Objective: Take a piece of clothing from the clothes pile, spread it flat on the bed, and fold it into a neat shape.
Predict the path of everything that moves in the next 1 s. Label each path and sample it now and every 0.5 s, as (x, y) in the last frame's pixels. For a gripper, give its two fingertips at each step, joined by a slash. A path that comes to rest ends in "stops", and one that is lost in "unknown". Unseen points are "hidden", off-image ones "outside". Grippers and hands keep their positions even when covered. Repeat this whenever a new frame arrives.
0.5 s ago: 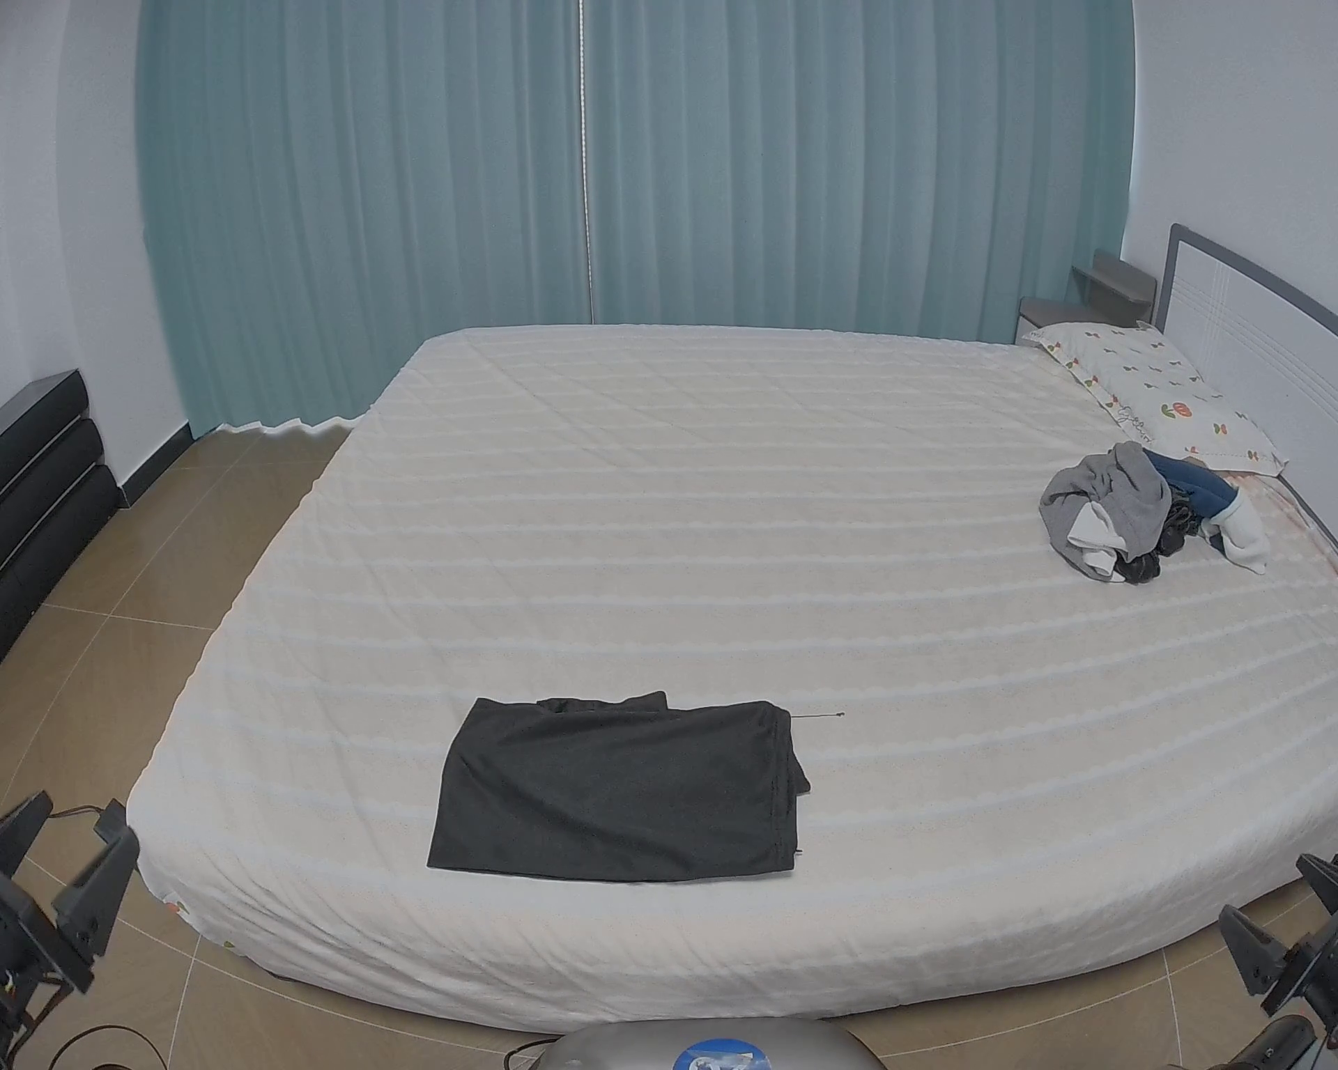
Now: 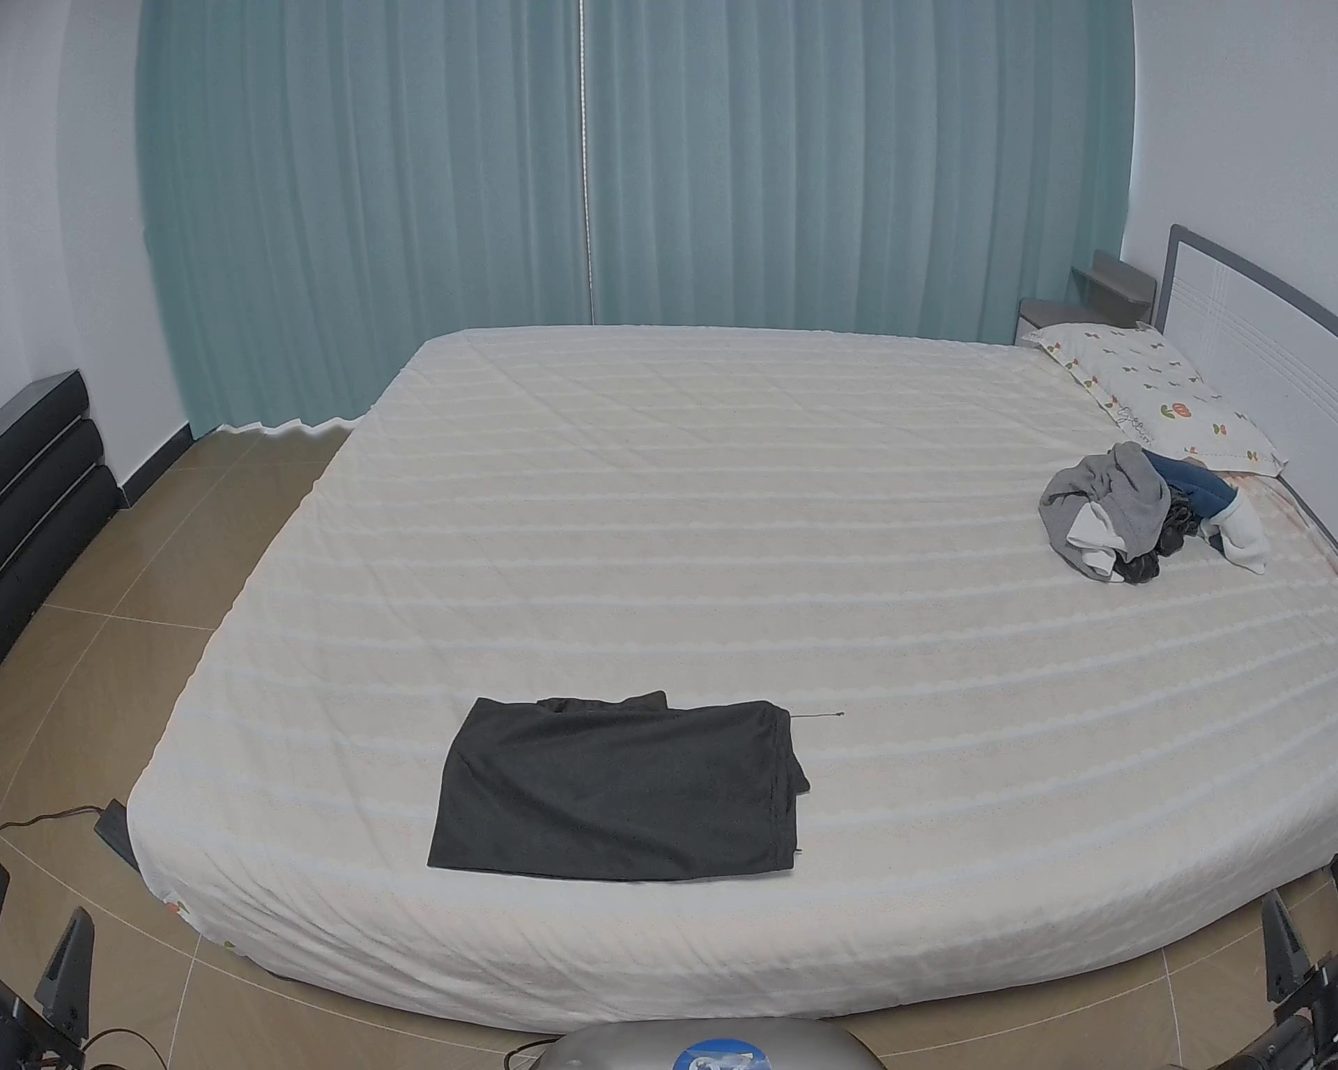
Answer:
robot's left gripper: (6, 864)/(83, 909) outside/(55, 870) (43, 877)/(134, 922)
robot's right gripper: (1280, 883)/outside (1255, 901)/(1331, 846) (1252, 904)/(1326, 852)

